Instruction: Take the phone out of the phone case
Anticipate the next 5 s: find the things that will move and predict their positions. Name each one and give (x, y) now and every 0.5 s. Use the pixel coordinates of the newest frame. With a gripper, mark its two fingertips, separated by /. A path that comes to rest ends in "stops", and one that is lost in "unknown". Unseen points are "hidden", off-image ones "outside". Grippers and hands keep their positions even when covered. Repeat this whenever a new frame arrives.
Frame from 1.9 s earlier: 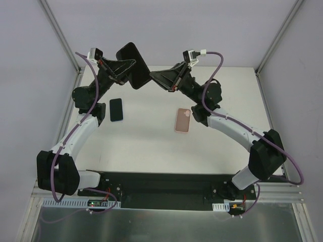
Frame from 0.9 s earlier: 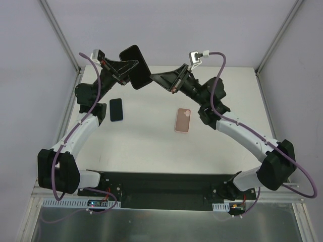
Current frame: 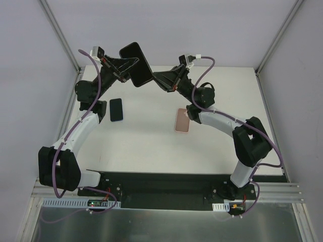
smartphone with black screen and silver back: (136, 65) (135, 64) (135, 64) (143, 91) (146, 103) (148, 109) (150, 114) (152, 120) (153, 123) (155, 123) (157, 123)
black phone case: (136, 65) (135, 64) (135, 64) (143, 91) (146, 103) (148, 109) (150, 114) (152, 120) (153, 123) (155, 123) (157, 123)
robot's left gripper: (139, 60)/(138, 59) (138, 59)/(137, 58) (138, 59)/(137, 58) (146, 87)/(145, 86) (149, 100)/(149, 99) (150, 101)/(149, 100) (153, 103)/(153, 102) (156, 119)/(156, 119) (159, 124)/(159, 124) (160, 123)/(160, 124) (162, 122)/(161, 123)
robot's right gripper: (151, 74)/(150, 75) (150, 73)/(149, 74) (150, 74)/(149, 74) (155, 99)/(155, 100) (158, 112)/(159, 114) (159, 111)/(163, 112) (162, 112)/(170, 110) (174, 112)/(183, 111) (169, 106)/(176, 103) (161, 113)/(162, 112) (164, 112)/(165, 112)

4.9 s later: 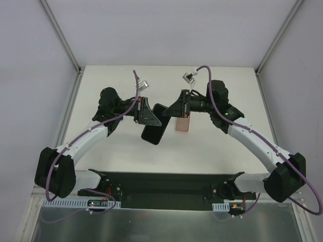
smartphone with black screen and silver back: (156, 124) (165, 113) (180, 106) (178, 102) (175, 97) (174, 94) (173, 96) (171, 108) (170, 114) (170, 115) (172, 107)
black phone case: (156, 124) (165, 113) (180, 106) (178, 102) (175, 97) (174, 94) (173, 96) (171, 108) (170, 114) (170, 115) (172, 107)
robot's left gripper: (161, 123)/(161, 123) (157, 112)/(159, 109) (157, 122)/(158, 110) (164, 115)/(164, 101) (169, 107)/(170, 93) (170, 98)/(170, 97) (168, 98)/(168, 97) (165, 110)/(165, 110) (164, 112)/(164, 112) (164, 114)/(164, 114) (164, 108)/(167, 104)
robot's right gripper: (163, 112)/(164, 112) (176, 105)/(177, 105) (190, 103)/(190, 104) (189, 98)/(189, 99) (186, 94)/(186, 96) (185, 94)/(185, 95) (181, 90)/(186, 99) (185, 104)/(191, 104) (178, 116)/(183, 114) (178, 118)/(178, 118) (177, 115)/(177, 115)

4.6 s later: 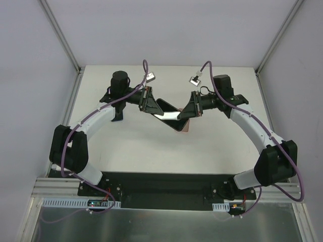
smartphone with black screen and silver back: (170, 115) (173, 104) (174, 95) (171, 94) (169, 93) (169, 93) (169, 91) (169, 89) (168, 87) (168, 82) (168, 75)
black phone case: (170, 115) (173, 104) (174, 95) (171, 94) (169, 93) (169, 93) (169, 91) (169, 89) (168, 87) (168, 82) (168, 75)
robot's left gripper: (164, 113)/(164, 113) (161, 106)/(164, 101) (164, 107)/(165, 98) (167, 95)/(167, 89) (169, 92)/(169, 92) (169, 93)/(169, 92) (169, 91)/(168, 91) (167, 89)/(167, 88) (167, 86)/(167, 85) (168, 84)/(167, 83) (168, 71)/(167, 70)
robot's right gripper: (178, 117)/(178, 117) (179, 109)/(179, 110) (177, 100)/(177, 101) (174, 100)/(174, 100) (173, 99)/(173, 100) (179, 100)/(184, 103) (176, 105)/(181, 107) (177, 102)/(177, 102) (178, 99)/(178, 99) (175, 93)/(175, 94) (177, 84)/(177, 84)

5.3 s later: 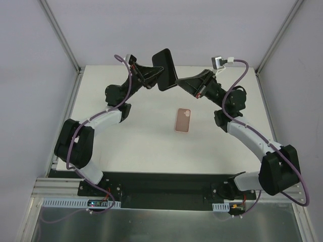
smartphone with black screen and silver back: (165, 70) (160, 67) (158, 69) (157, 69) (157, 76) (156, 80) (156, 81) (156, 82) (157, 84) (158, 84) (163, 89)
black phone case: (165, 70) (160, 67) (158, 69) (157, 70) (157, 76) (156, 81) (156, 82) (156, 82) (157, 85) (158, 85) (163, 90)
robot's left gripper: (164, 68)/(164, 67) (160, 65)/(159, 64) (159, 64)/(158, 63) (158, 67)/(158, 66) (158, 74)/(158, 73) (157, 77)/(157, 76) (157, 79)/(157, 78) (158, 80)/(158, 79) (161, 83)/(160, 82) (160, 80)/(160, 80) (163, 85)/(164, 85)
robot's right gripper: (175, 81)/(175, 81) (169, 80)/(169, 79) (162, 86)/(162, 86) (163, 84)/(163, 84) (164, 88)/(164, 88) (163, 92)/(164, 93) (162, 89)/(167, 93) (160, 87)/(164, 91) (162, 90)/(166, 93) (161, 89)/(163, 91) (165, 94)/(165, 94)

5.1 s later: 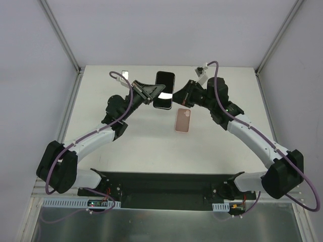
smartphone with black screen and silver back: (164, 90) (173, 100) (189, 113) (190, 116) (190, 119) (189, 121) (187, 121) (186, 122) (188, 126) (191, 130) hidden
black phone case: (164, 91) (173, 101) (190, 113) (192, 117) (192, 120) (192, 121) (191, 121) (190, 121) (192, 125) (194, 130) hidden
robot's left gripper: (166, 88)/(166, 88) (174, 115)/(180, 111) (169, 116)/(178, 114) (179, 129)/(191, 133) (181, 123)/(193, 127) (182, 119)/(194, 124) (186, 120)/(192, 123) (185, 121)/(187, 122) (187, 130)/(187, 130) (189, 136)/(189, 136) (188, 135)/(188, 135)
robot's right gripper: (168, 97)/(168, 97) (180, 103)/(181, 103) (195, 114)/(195, 114) (199, 119)/(199, 119) (196, 122)/(197, 122) (196, 120)/(196, 120) (194, 119)/(194, 120) (194, 118)/(194, 118) (194, 126)/(194, 126) (194, 131)/(195, 132) (193, 131)/(195, 131)

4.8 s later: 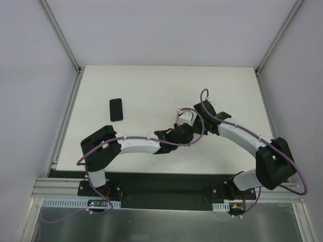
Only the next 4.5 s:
smartphone with black screen and silver back: hidden hidden hidden (188, 133) (175, 122) (165, 114) (170, 112) (180, 116) (194, 118) (198, 121)
black phone case: hidden hidden hidden (191, 133) (199, 139) (205, 140) (210, 133) (222, 129) (229, 128) (230, 128)
pink phone case: (183, 120) (183, 120) (183, 120) (184, 120) (171, 109) (152, 95) stops
robot's left gripper: (188, 135)/(188, 135) (188, 135)/(188, 135) (188, 135)/(188, 135) (184, 134)/(184, 134) (172, 127)/(173, 127) (163, 121)/(163, 121) (167, 120)/(167, 120) (173, 124)/(174, 125) (192, 126)/(192, 126) (194, 124)/(199, 129)
robot's right gripper: (194, 131)/(194, 131) (194, 131)/(195, 132) (195, 132)/(196, 133) (195, 132)/(195, 132) (205, 140)/(205, 140) (210, 142)/(210, 142) (214, 136)/(214, 136) (223, 131)/(224, 132) (237, 130)/(247, 140) (240, 129)/(251, 140)

